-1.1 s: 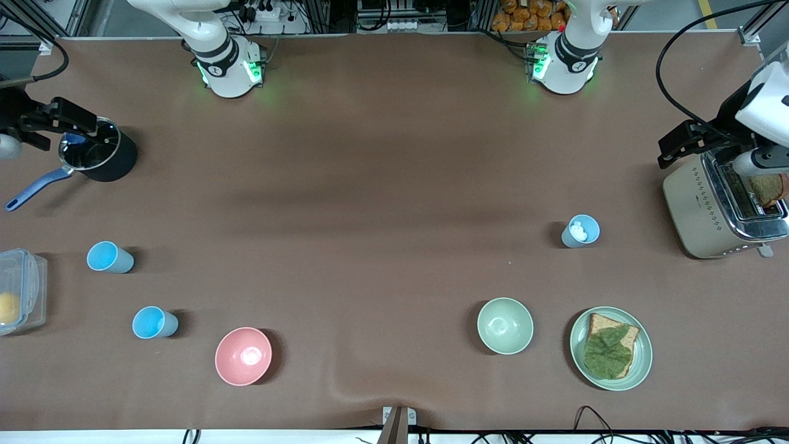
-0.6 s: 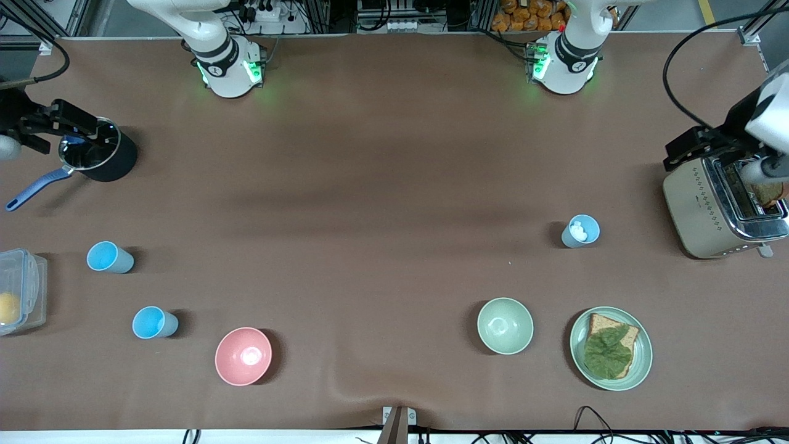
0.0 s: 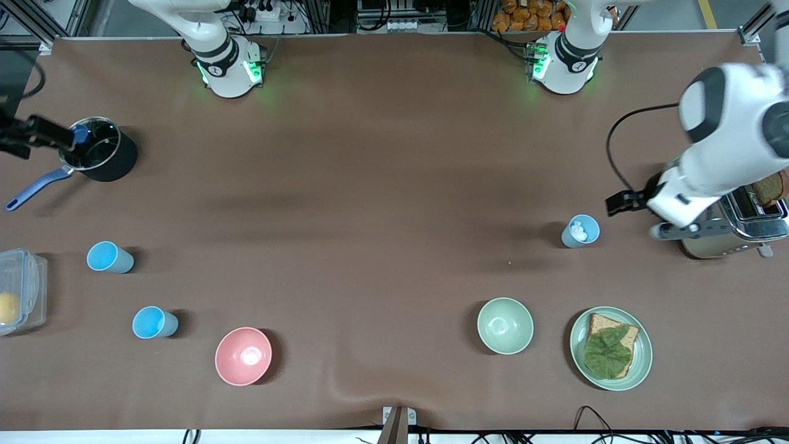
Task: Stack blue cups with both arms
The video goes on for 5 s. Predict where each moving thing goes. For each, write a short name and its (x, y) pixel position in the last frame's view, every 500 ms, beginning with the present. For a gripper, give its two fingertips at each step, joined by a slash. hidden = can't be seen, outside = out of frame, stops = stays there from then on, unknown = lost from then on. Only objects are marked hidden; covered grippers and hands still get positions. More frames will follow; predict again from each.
pale blue cup with white contents: (581, 231) (581, 231) (581, 231) (536, 222) (482, 212) (428, 202) (388, 188) (352, 174) (343, 170) (343, 170) hidden
bright blue cup: (110, 258) (110, 258) (110, 258) (111, 255) (112, 253) (113, 250) (138, 242) (170, 233) (214, 220) (263, 206) hidden
robot's left gripper: (608, 214)/(648, 211) (581, 224)/(614, 221) (577, 232)/(600, 230) (585, 234)/(586, 234) (542, 238)/(543, 238) (447, 205)/(448, 205) (373, 174)/(374, 173) (351, 166)/(353, 165) (351, 167)/(378, 160) (465, 164)/(513, 158) (593, 187)/(645, 179)
robot's right gripper: (30, 156)/(80, 155) (59, 212)/(97, 218) (96, 241)/(128, 248) (97, 252)/(128, 258) (114, 255)/(128, 258) (120, 254)/(122, 254) (142, 233)/(144, 233) (182, 231)/(183, 231) (213, 229)/(215, 229) (278, 212)/(280, 213) (345, 164)/(347, 165)

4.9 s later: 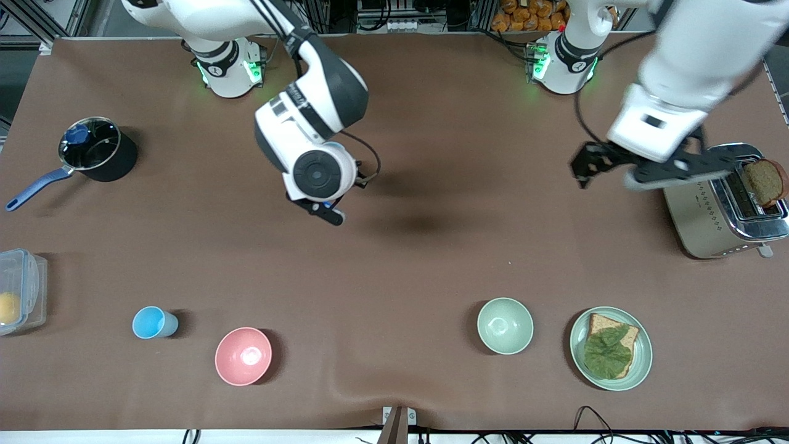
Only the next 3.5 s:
robot's left gripper: (582, 184)/(633, 176) (638, 195)/(689, 186) (658, 198)/(709, 186) (654, 194)/(703, 183) (656, 190)/(704, 179) (663, 186)/(712, 176) (694, 183)/(745, 174) (686, 182)/(737, 174)
robot's right gripper: (344, 167)/(346, 168) (351, 154)/(352, 155) (356, 159)/(357, 160) (353, 159)/(357, 162) (307, 158)/(336, 171) (156, 184)/(196, 191) (90, 158)/(136, 159) (46, 147)/(97, 142)

